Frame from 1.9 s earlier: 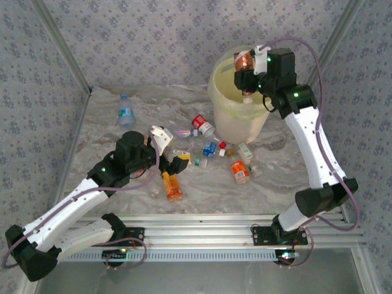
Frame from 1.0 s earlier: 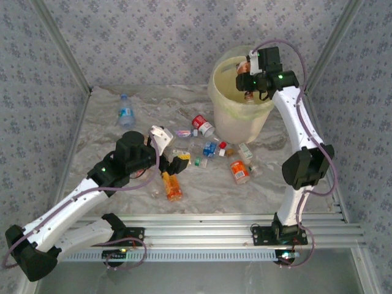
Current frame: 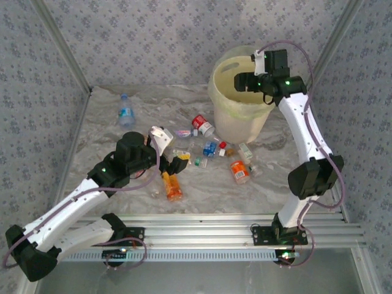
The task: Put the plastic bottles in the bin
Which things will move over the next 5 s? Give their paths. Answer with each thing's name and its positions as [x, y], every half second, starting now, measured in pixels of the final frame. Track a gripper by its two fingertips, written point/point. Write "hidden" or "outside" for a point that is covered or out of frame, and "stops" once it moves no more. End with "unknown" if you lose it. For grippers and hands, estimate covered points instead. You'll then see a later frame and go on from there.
orange-label bottle with tan cap: [237, 167] [237, 167] [237, 167] [237, 167] [237, 167] [237, 167] [237, 167] [237, 166] [235, 160] [232, 146] [236, 123]
robot's left gripper: [172, 138]/[188, 155] [170, 138]/[186, 155] [170, 138]/[186, 156] [173, 141]/[188, 160] [178, 145]/[192, 165] [179, 147]/[193, 166] [180, 147]/[193, 166] [176, 143]/[190, 162] [174, 140]/[189, 158] [172, 138]/[188, 155] [171, 137]/[187, 154]
robot's right gripper: [238, 81]/[257, 80] [202, 92]/[220, 85] [199, 141]/[215, 133] [218, 165]/[234, 159] [229, 169]/[246, 164] [230, 174]/[246, 170] [231, 175]/[246, 172] [234, 175]/[246, 172] [232, 168]/[244, 166] [227, 156]/[238, 153] [231, 108]/[244, 106]

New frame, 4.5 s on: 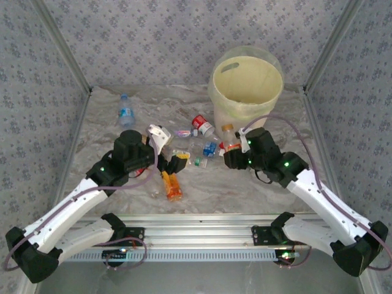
orange-label bottle with tan cap: [232, 146] [236, 123] [241, 100] [246, 78] [245, 82] [243, 86] [238, 93] stops
robot's right gripper: [227, 156]/[238, 153] [231, 109]/[244, 106] [237, 81]/[250, 80] [240, 87]/[252, 86] [238, 92]/[249, 93] [236, 95]/[247, 95] [233, 95]/[248, 96] [235, 92]/[252, 93] [244, 91]/[263, 92] [238, 114]/[257, 113] [227, 149]/[244, 147]

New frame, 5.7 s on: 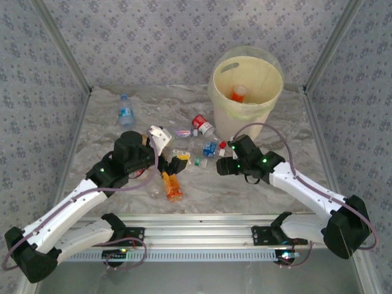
yellow-label bottle with orange cap: [170, 181] [170, 181] [170, 181] [170, 181] [170, 181] [171, 181] [174, 179] [181, 179] [188, 175] [204, 156] [219, 116]
robot's left gripper: [172, 138]/[188, 156] [171, 138]/[188, 155] [156, 131]/[175, 144] [154, 130]/[173, 144] [150, 127]/[170, 141] [151, 127]/[170, 141] [153, 128]/[172, 143] [154, 129]/[173, 143] [157, 130]/[174, 144] [163, 132]/[179, 148] [171, 136]/[185, 153]
robot's right gripper: [220, 166]/[236, 164] [212, 179]/[228, 174] [197, 184]/[213, 179] [175, 184]/[191, 179] [166, 186]/[182, 181] [166, 189]/[182, 184] [171, 189]/[183, 185] [180, 191]/[191, 186] [189, 188]/[201, 181] [207, 177]/[219, 170] [218, 134]/[232, 128]

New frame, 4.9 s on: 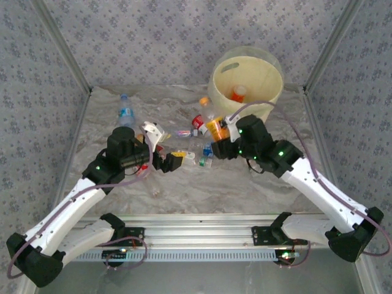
yellow-label bottle with orange cap: [215, 126] [233, 77] [239, 77] [246, 77] [240, 100] stops
robot's right gripper: [214, 145]/[228, 139] [229, 99]/[244, 95] [239, 78]/[254, 76] [241, 87]/[254, 87] [238, 91]/[255, 92] [243, 84]/[261, 85] [249, 106]/[269, 105] [249, 142]/[267, 144] [246, 160]/[262, 162] [244, 163]/[260, 166] [244, 165]/[259, 168]

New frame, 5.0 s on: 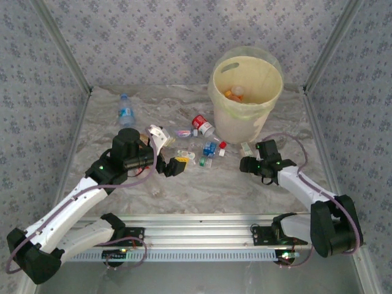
clear bottle with white-green label: [249, 158] [251, 157] [256, 155] [267, 134] [274, 107] [265, 85] [254, 77] [251, 80] hidden hidden [257, 104]
robot's right gripper: [244, 165]/[259, 168] [248, 168]/[259, 170] [251, 166]/[261, 168] [261, 148]/[270, 151] [271, 124]/[281, 125] [258, 103]/[267, 103] [251, 87]/[261, 88] [245, 89]/[260, 90] [241, 89]/[258, 88] [216, 137]/[231, 130] [201, 163]/[214, 154]

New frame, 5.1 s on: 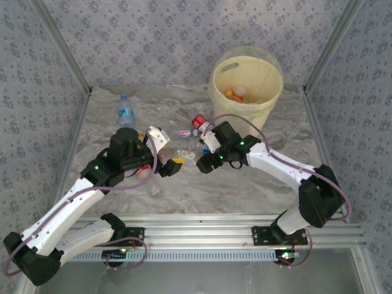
clear bottle with green neck band: [193, 157] [193, 157] [193, 157] [193, 157] [193, 157] [194, 154] [195, 145] [200, 124] [209, 98] [220, 79] [232, 64]
robot's right gripper: [200, 165]/[213, 155] [196, 165]/[206, 154] [197, 170]/[207, 159] [197, 171]/[205, 161] [198, 171]/[205, 164] [201, 171]/[207, 166] [200, 161]/[207, 155] [203, 142]/[211, 137] [211, 117]/[220, 112] [220, 98]/[229, 94] [231, 85]/[241, 82]

